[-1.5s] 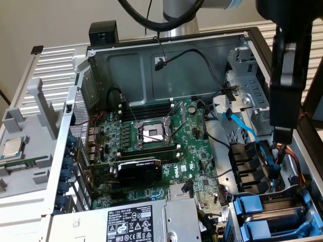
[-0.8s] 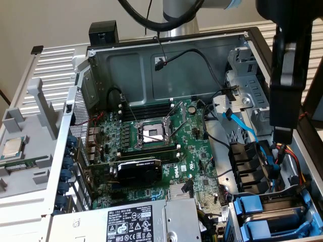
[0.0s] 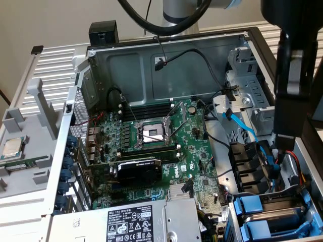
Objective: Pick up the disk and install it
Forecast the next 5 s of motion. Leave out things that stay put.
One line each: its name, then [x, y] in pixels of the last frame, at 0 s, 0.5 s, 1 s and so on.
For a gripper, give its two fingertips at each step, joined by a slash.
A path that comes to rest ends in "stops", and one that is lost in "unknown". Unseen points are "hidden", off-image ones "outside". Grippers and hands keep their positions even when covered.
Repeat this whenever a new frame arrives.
black robot gripper: [284, 150]/[279, 126] [286, 156]/[280, 130] [287, 162]/[282, 133] [289, 167]/[283, 136] [292, 168]/[284, 138] [294, 170]/[286, 139] [294, 174]/[285, 142] [295, 180]/[284, 146] [296, 188]/[284, 151] [297, 190]/[284, 152] [298, 191]/[284, 154]

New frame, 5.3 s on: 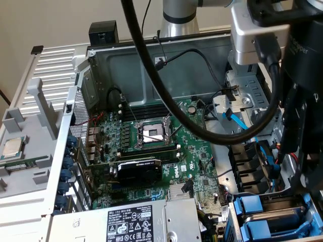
black robot gripper: [299, 192]/[284, 155] [300, 192]/[284, 156] [301, 192]/[284, 157] [303, 195]/[285, 160] [305, 202]/[285, 165] [305, 205]/[285, 167] [305, 207]/[285, 169] [304, 209]/[284, 172] [303, 210]/[284, 174] [302, 212]/[283, 176] [301, 213]/[282, 178]

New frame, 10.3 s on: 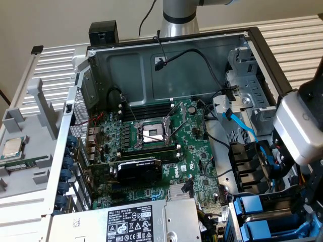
black robot gripper: [295, 213]/[279, 184] [295, 211]/[280, 185] [294, 209]/[280, 187] [294, 209]/[281, 189] [293, 210]/[282, 192] [293, 210]/[283, 193] [292, 208]/[283, 194] [291, 207]/[283, 195] [290, 205]/[283, 196] [289, 204]/[283, 195] [288, 202]/[282, 193]

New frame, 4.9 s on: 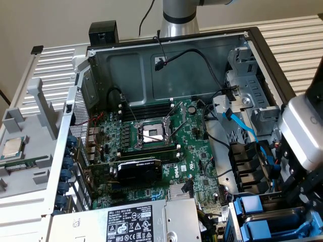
multicolored power cable: [291, 162] [285, 161] [281, 161] [279, 159] [279, 158] [281, 157] [283, 157] [285, 156] [287, 156] [287, 154] [286, 153]
black robot gripper: [288, 203]/[282, 194] [286, 197]/[280, 188] [285, 194]/[278, 184] [283, 192]/[276, 183] [283, 191]/[276, 181] [284, 191]/[277, 182] [287, 192]/[279, 182] [289, 192]/[282, 181] [292, 190]/[284, 179] [291, 186]/[284, 176] [289, 184]/[283, 174]

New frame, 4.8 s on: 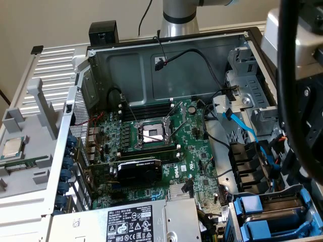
multicolored power cable: [286, 153] [285, 153] [285, 153] [286, 153] [286, 153] [287, 153] [287, 157] [288, 159] [288, 160] [290, 161] [291, 161]
black robot gripper: [290, 184]/[283, 174] [289, 184]/[282, 174] [289, 184]/[282, 174] [289, 184]/[282, 174] [289, 184]/[282, 174] [289, 184]/[283, 173] [291, 186]/[281, 171] [294, 189]/[278, 168] [295, 191]/[280, 170] [300, 195]/[287, 175] [304, 198]/[291, 177]

